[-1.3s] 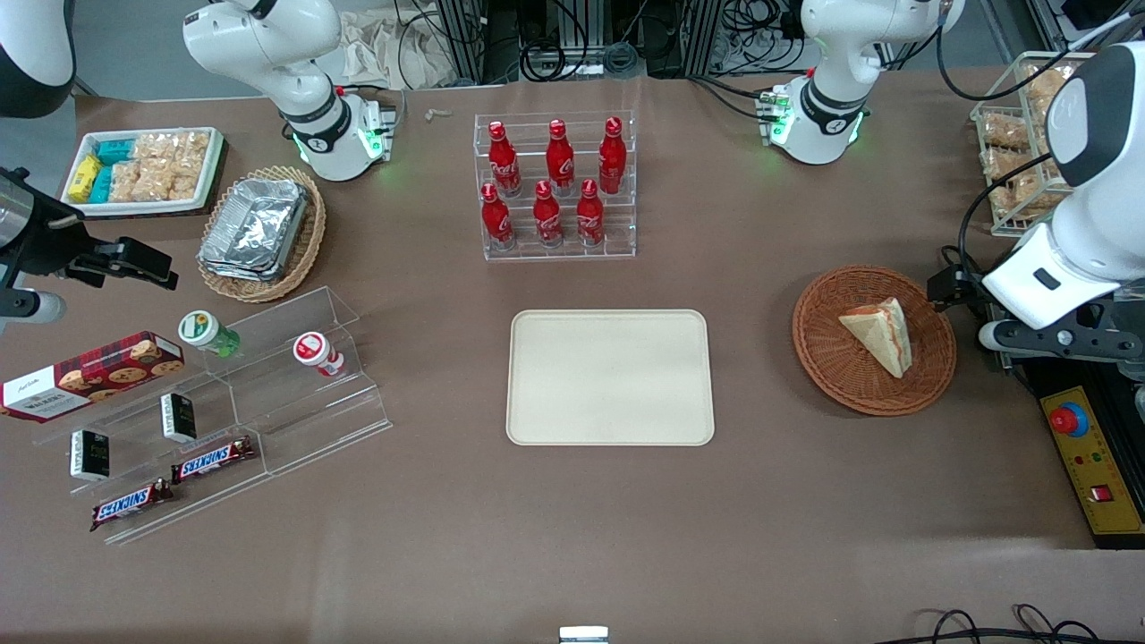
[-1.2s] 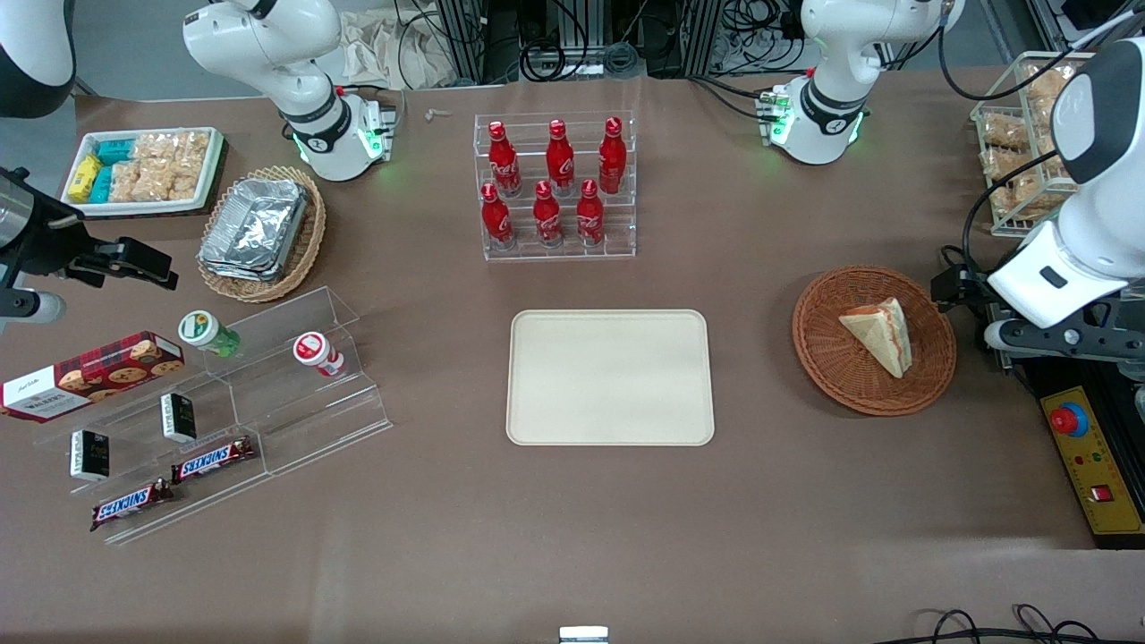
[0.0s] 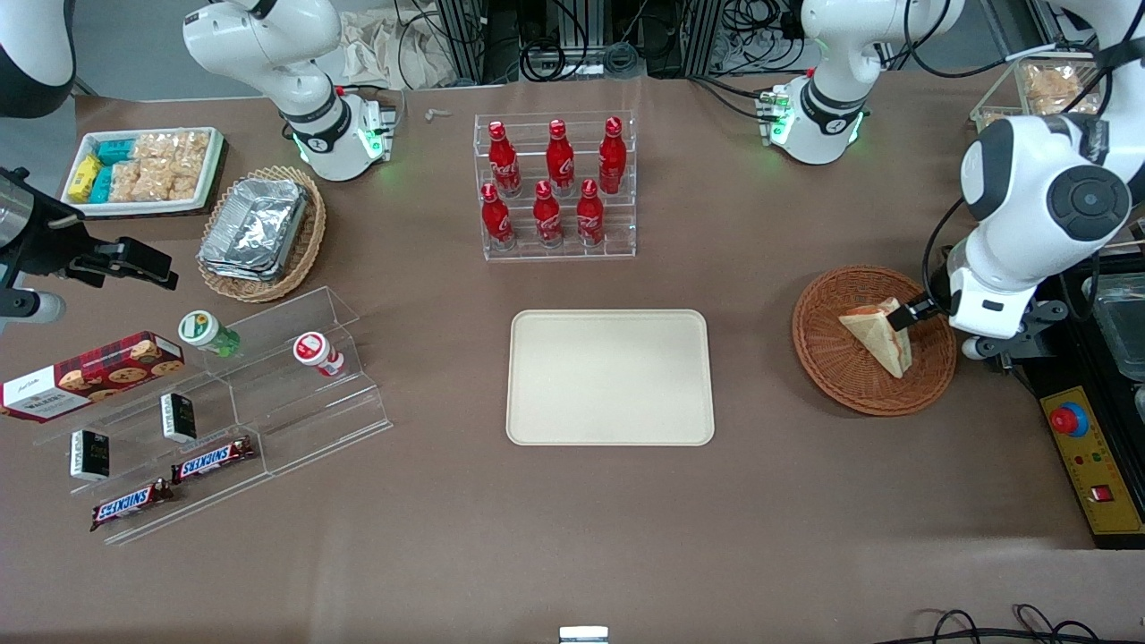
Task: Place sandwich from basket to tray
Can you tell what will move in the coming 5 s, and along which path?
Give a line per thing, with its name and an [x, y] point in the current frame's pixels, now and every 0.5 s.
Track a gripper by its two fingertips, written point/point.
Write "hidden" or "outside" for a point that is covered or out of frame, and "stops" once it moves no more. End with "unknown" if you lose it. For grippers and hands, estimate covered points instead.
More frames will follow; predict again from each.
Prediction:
triangular sandwich: [878, 334] [878, 334] [878, 334] [878, 334] [878, 334] [884, 336] [918, 322] [951, 287] [841, 296] [747, 324] hidden
gripper: [899, 324]/[947, 298] [899, 333]/[938, 302] [881, 342]/[915, 310] [874, 342]/[906, 311] [870, 347]/[901, 316] [876, 341]/[889, 329] [909, 329]/[918, 323] [967, 278]/[981, 274] [836, 281]/[850, 281] [746, 319]/[756, 319] [705, 347]/[715, 346]

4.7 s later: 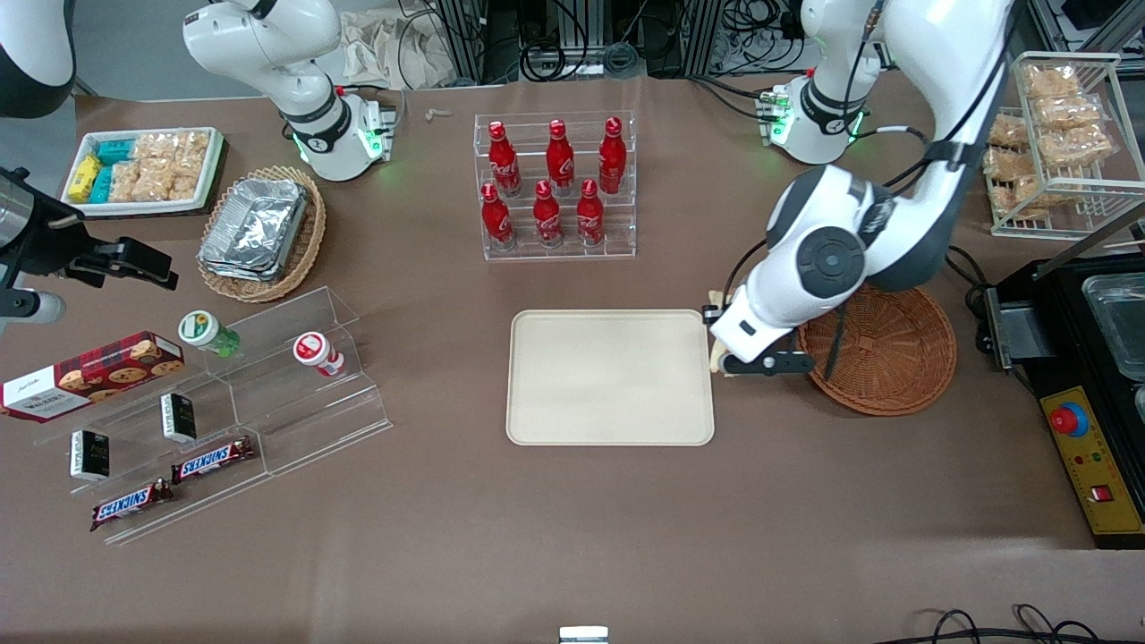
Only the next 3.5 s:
triangular sandwich: [721, 334] hidden hidden hidden hidden hidden hidden [676, 374]
gripper: [725, 327]/[735, 326] [692, 354]/[700, 354] [686, 371]/[694, 370] [666, 373]/[696, 371] [658, 376]/[705, 374] [691, 374]/[744, 368] [778, 351]/[840, 346] [910, 297]/[978, 303]

